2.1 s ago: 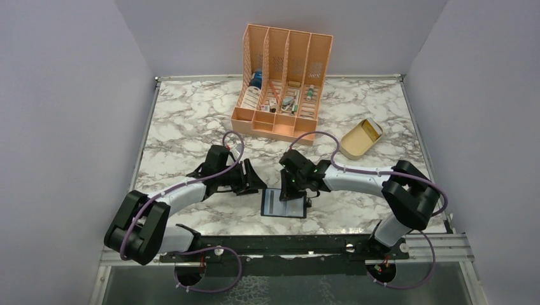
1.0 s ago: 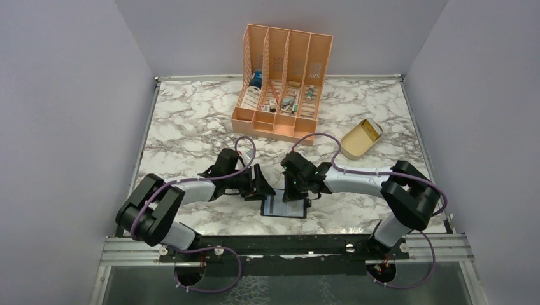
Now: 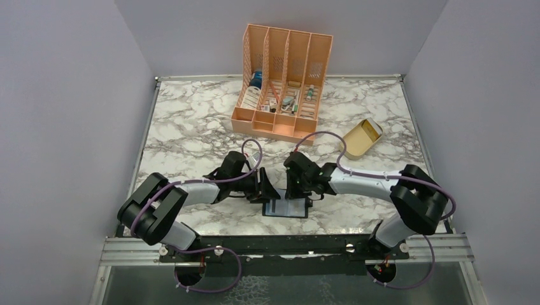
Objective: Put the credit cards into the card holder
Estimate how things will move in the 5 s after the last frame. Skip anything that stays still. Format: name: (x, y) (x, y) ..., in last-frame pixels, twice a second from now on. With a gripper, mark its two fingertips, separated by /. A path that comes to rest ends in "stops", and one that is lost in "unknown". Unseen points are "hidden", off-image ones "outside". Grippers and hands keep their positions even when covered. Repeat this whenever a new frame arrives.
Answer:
robot's left gripper: (274, 200)/(280, 197) (279, 199)/(284, 197) (286, 200)/(291, 198) (287, 200)/(290, 199) (287, 201)/(292, 200) (279, 200)/(284, 200) (269, 189)/(279, 190) (261, 173)/(275, 179) (250, 168)/(265, 175) stops
robot's right gripper: (286, 197)/(289, 196) (297, 184)/(302, 184) (310, 167)/(316, 167) (309, 168)/(316, 168) (307, 170)/(315, 170) (311, 153)/(319, 152) (340, 131)/(350, 130) (362, 121)/(373, 120) (366, 123)/(377, 120) (369, 126)/(379, 123) (372, 126)/(380, 124)

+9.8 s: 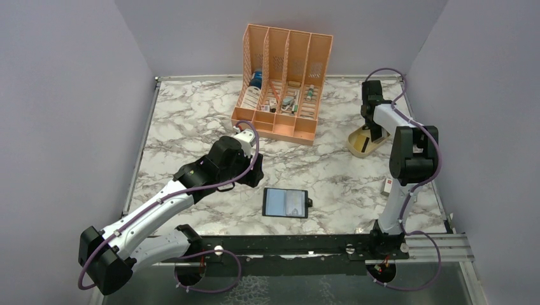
black credit card: (376, 131) (376, 131) (376, 131) (376, 131) (377, 131) (378, 131) (373, 130) (347, 143) (316, 167) (305, 183) (294, 199)
robot's left gripper: (246, 168)/(262, 175) (246, 168)/(262, 175) (246, 168)/(262, 175) (246, 168)/(262, 175) (246, 167)/(262, 174) (246, 167)/(262, 174) (255, 173)/(259, 174) (265, 185)/(265, 185) (268, 194)/(268, 194) (268, 200)/(268, 200) (267, 203)/(267, 203)
robot's right gripper: (380, 127)/(385, 126) (379, 126)/(386, 125) (377, 127)/(386, 125) (379, 126)/(385, 125) (381, 125)/(384, 124) (377, 124)/(378, 123) (373, 121)/(373, 121) (352, 136)/(352, 136) (305, 173)/(306, 173) (295, 192)/(295, 192) (296, 194)/(297, 194)

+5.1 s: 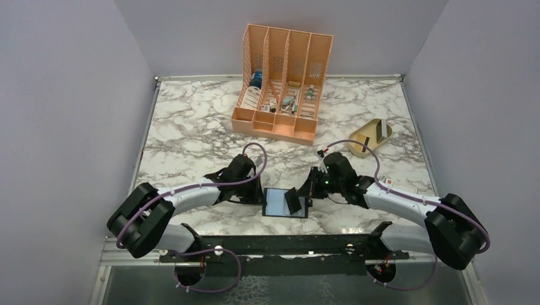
robot's left gripper: (266, 203)/(266, 203) (266, 203)/(266, 203) (266, 203)/(266, 203) (269, 204)/(269, 204) (270, 205)/(270, 205) (270, 205)/(270, 205) (270, 205)/(270, 205) (276, 198)/(276, 198) (283, 204)/(283, 204) stops

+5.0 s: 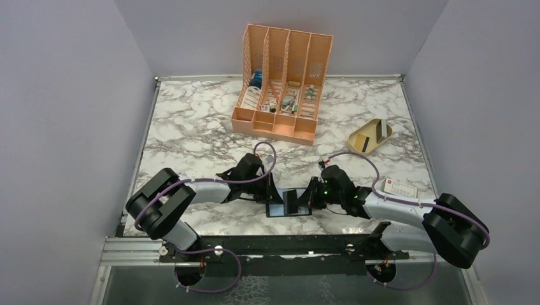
black credit card: (290, 201) (289, 201) (287, 201) (285, 201) (281, 201) stops
robot's left gripper: (283, 202)/(283, 202) (272, 202)/(273, 202) (269, 202)/(273, 202) (266, 202)/(272, 201) (267, 202)/(273, 201) (268, 201)/(273, 201) (263, 179)/(277, 180) (253, 174)/(272, 182) (247, 172)/(268, 181) stops
robot's right gripper: (296, 203)/(296, 203) (294, 201)/(294, 202) (292, 199)/(297, 200) (287, 200)/(293, 201) (280, 200)/(286, 201) (280, 201)/(286, 200) (284, 174)/(291, 173) (326, 125)/(334, 125) (366, 121)/(378, 120) (376, 130)/(387, 129) (381, 131)/(390, 130)

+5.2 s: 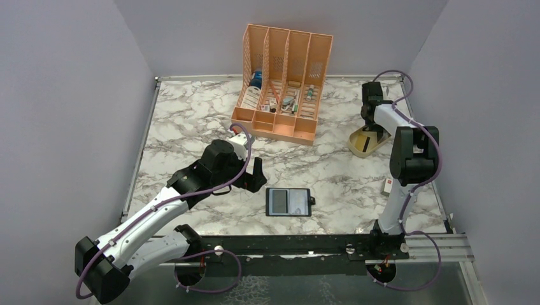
black credit card: (380, 131) (380, 131) (380, 131) (380, 131) (380, 130) (378, 126) (366, 117) (331, 139) (296, 156) (281, 169) (279, 177)
robot's left gripper: (245, 171)/(266, 180) (245, 171)/(266, 180) (245, 171)/(266, 180) (245, 170)/(266, 180) (244, 170)/(265, 179) (241, 171)/(262, 179) (243, 172)/(263, 178) (261, 168)/(274, 169) (278, 166)/(284, 164) (283, 161)/(283, 161) (280, 175)/(280, 175)
robot's right gripper: (382, 130)/(390, 129) (383, 129)/(389, 128) (382, 128)/(388, 127) (384, 127)/(387, 127) (382, 125)/(383, 125) (382, 121)/(383, 121) (377, 121)/(378, 121) (333, 139)/(333, 139) (295, 165)/(295, 165) (291, 169)/(291, 169) (297, 180)/(302, 181)

